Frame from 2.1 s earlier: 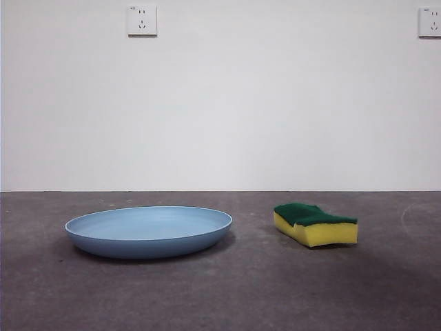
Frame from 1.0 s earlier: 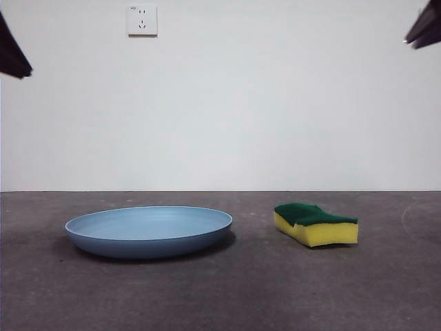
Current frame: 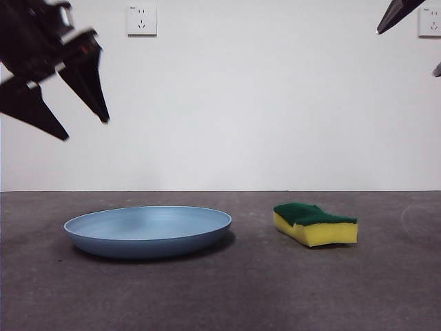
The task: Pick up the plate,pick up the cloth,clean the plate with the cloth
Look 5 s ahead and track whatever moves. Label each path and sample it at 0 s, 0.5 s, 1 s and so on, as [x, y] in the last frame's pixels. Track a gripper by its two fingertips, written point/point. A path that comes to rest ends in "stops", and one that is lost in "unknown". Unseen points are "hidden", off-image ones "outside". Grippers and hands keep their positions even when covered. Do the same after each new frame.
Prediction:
blue plate: [148, 232] [148, 232] [148, 232] [146, 231] [137, 199] [124, 123] [130, 118] [138, 118] [174, 152] [227, 143] [222, 158]
yellow and green sponge: [315, 225] [315, 225] [315, 225] [315, 225] [315, 225] [315, 225] [316, 226] [312, 199] [277, 89] [225, 130] [221, 156]
left gripper: [66, 139]/[106, 122] [60, 201]/[103, 189] [74, 226]/[103, 218] [84, 223]/[92, 222] [77, 185]/[82, 185] [65, 110]/[70, 110] [72, 105]/[76, 105] [80, 103]/[85, 102] [113, 136]/[118, 135] [159, 131]/[164, 130] [156, 133]/[160, 132]
right gripper: [378, 32]/[434, 74] [378, 32]/[434, 74] [378, 32]/[434, 74] [371, 31]/[426, 74] [340, 65]/[392, 100] [291, 155]/[339, 163] [293, 223]/[334, 220] [308, 196]/[317, 191] [278, 83]/[287, 83] [226, 124]/[235, 125] [223, 150]/[232, 149]

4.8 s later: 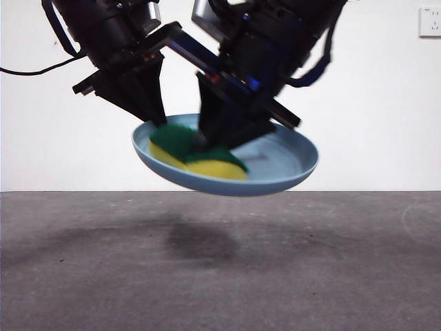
blue plate: [225, 154] [218, 165] [225, 156] [217, 176] [205, 170] [149, 170] [136, 216] [138, 230] stops
yellow and green sponge: [196, 155] [263, 156] [185, 137] [281, 187] [232, 133] [267, 49] hidden [365, 0] [338, 69] [310, 156] [307, 229]
left gripper: [159, 130]/[164, 130] [149, 137]/[154, 137] [153, 133]/[158, 131] [151, 139]/[156, 138] [136, 144]/[141, 143] [90, 145]/[94, 144] [79, 201]/[84, 201] [64, 221]/[101, 222] [63, 131]/[110, 128] [40, 66]/[92, 57] outside
right gripper: [200, 146]/[209, 148] [262, 155]/[271, 152] [182, 133]/[194, 135] [277, 188]/[285, 183] [235, 131]/[243, 127] [264, 44]/[273, 42] outside outside outside [307, 153]/[316, 150] [298, 228]/[316, 224]

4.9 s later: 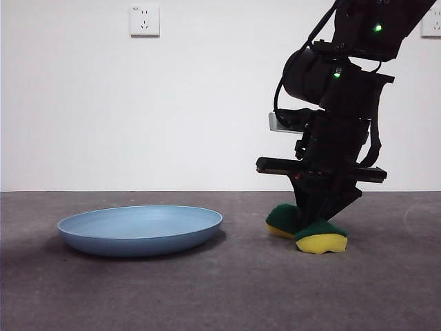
left gripper: outside outside [29, 15]/[59, 0] [29, 37]/[38, 32] [37, 57]/[41, 54] [42, 69]/[46, 66] [41, 70]/[45, 67] outside outside outside outside
right gripper: [303, 228]/[312, 224] [278, 228]/[333, 224] [279, 127]/[322, 133] [303, 54]/[313, 58] [324, 56]/[327, 60] [335, 64]/[338, 69] stops

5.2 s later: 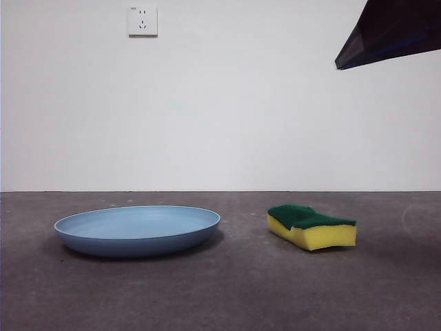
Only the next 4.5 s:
right gripper: [336, 64]/[338, 69] [373, 48]/[376, 52] outside outside outside outside outside outside outside outside

